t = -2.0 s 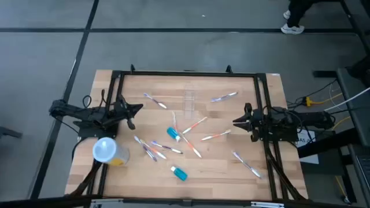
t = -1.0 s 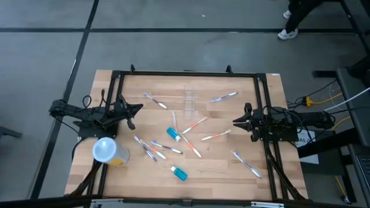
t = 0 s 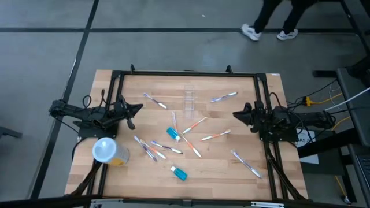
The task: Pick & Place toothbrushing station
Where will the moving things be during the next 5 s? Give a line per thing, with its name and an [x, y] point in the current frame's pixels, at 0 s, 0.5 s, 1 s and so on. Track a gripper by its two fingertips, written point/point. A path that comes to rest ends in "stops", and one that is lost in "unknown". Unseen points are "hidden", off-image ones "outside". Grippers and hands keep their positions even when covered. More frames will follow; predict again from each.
robot's left gripper: [144, 105]/[144, 105] [144, 105]/[144, 105] [144, 105]/[144, 105] [144, 105]/[144, 105] [144, 105]/[144, 105] [144, 105]/[144, 105] [144, 105]/[144, 105] [144, 105]/[144, 105] [144, 105]/[144, 105] [131, 118]/[131, 118] [106, 104]/[105, 104]
robot's right gripper: [233, 115]/[233, 113] [234, 106]/[234, 105] [234, 106]/[234, 105] [231, 130]/[230, 128] [236, 139]/[234, 137] [252, 135]/[248, 133] [246, 113]/[244, 110] [244, 89]/[246, 88] [234, 98]/[236, 97] [202, 131]/[203, 129] [195, 139]/[195, 138]

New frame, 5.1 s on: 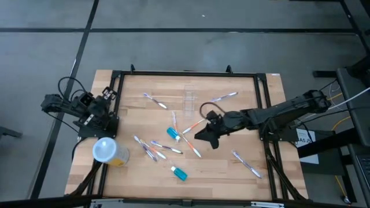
teal mouthwash bottle: [173, 134] [173, 134] [173, 134] [173, 134] [173, 134] [173, 134] [173, 134] [170, 137] [167, 140] [165, 142] hidden
robot's left gripper: [104, 101]/[104, 101] [146, 110]/[146, 110] [154, 136]/[154, 136] [166, 140]/[166, 140] [181, 130]/[181, 130] [180, 135]/[180, 136] [173, 123]/[173, 123] [173, 133]/[172, 133] [170, 128]/[167, 136] [162, 132]/[162, 142] [162, 134]/[164, 145]
robot's right gripper: [194, 137]/[195, 135] [201, 139]/[201, 137] [203, 141]/[203, 139] [206, 140]/[206, 138] [210, 137]/[210, 135] [214, 132]/[213, 130] [216, 133]/[215, 131] [214, 137]/[213, 135] stops

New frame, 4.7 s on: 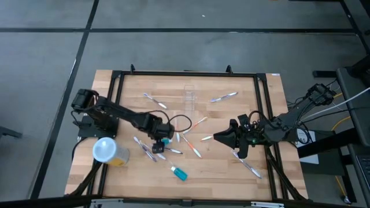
teal mouthwash bottle: [165, 142] hidden hidden hidden [184, 115] [182, 140] [177, 144] [176, 147] stops
robot's left gripper: [162, 134]/[163, 144] [162, 136]/[164, 146] [161, 138]/[162, 144] [164, 128]/[166, 132] [186, 118]/[186, 122] [184, 142]/[180, 145] [178, 147]/[174, 148] [175, 150]/[171, 151] stops
robot's right gripper: [214, 138]/[213, 136] [214, 138]/[213, 136] [214, 138]/[213, 136] [215, 135]/[214, 133] [213, 126]/[213, 124] [212, 137]/[211, 135] [203, 139]/[200, 130] [199, 146]/[193, 133] [195, 150]/[189, 138] [190, 151]/[184, 140] [187, 151]/[182, 140]

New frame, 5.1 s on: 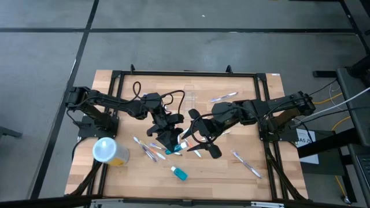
teal mouthwash bottle: [176, 148] [176, 148] [176, 148] [178, 140] [185, 158] [191, 154] [193, 134] [194, 115] [195, 100] [193, 94] [190, 93]
robot's left gripper: [178, 151]/[174, 152] [178, 151]/[174, 152] [178, 151]/[174, 151] [183, 138]/[178, 138] [185, 108]/[181, 109] [169, 89]/[168, 93] [156, 102]/[157, 107] [158, 121]/[160, 127] [156, 131]/[158, 136] [161, 137]/[163, 142] [160, 136]/[163, 141]
robot's right gripper: [187, 151]/[182, 139] [184, 149]/[180, 140] [183, 147]/[181, 143] [185, 147]/[183, 142] [190, 156]/[188, 151] [196, 153]/[194, 149] [193, 125]/[193, 120] [195, 107]/[196, 103] [195, 101]/[196, 98] [194, 94]/[194, 91] [191, 93]/[191, 90]

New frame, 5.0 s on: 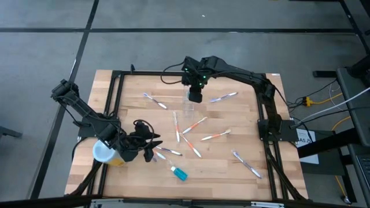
robot's right gripper: [191, 93]/[191, 90] [190, 95]/[190, 92] [187, 97]/[188, 94] [190, 98]/[190, 96] [188, 98]/[189, 95] [188, 97]/[189, 94] [188, 98]/[189, 95] [188, 100]/[189, 96] [187, 102]/[188, 98] stops

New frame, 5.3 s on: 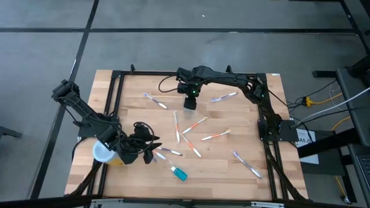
teal mouthwash bottle: [179, 173] [179, 173] [179, 173] [179, 173] [179, 173] [179, 173] [179, 173] [179, 174] [180, 174] [180, 174] [186, 170]
robot's left gripper: [160, 138]/[162, 143] [160, 138]/[162, 143] [159, 136]/[161, 141] [160, 141]/[161, 147] [165, 160]/[164, 167] [171, 164]/[171, 172] [172, 164]/[172, 172] [174, 168]/[178, 174] [172, 173]/[177, 177] [175, 173]/[180, 176] [189, 150]/[194, 153]
robot's right gripper: [188, 105]/[189, 100] [188, 105]/[190, 99] [194, 102]/[196, 96] [215, 131]/[215, 125] [216, 148]/[216, 142] [223, 157]/[223, 150] [225, 162]/[225, 154] [225, 162]/[226, 154] [226, 165]/[226, 158] [229, 169]/[229, 162] [226, 166]/[227, 158]

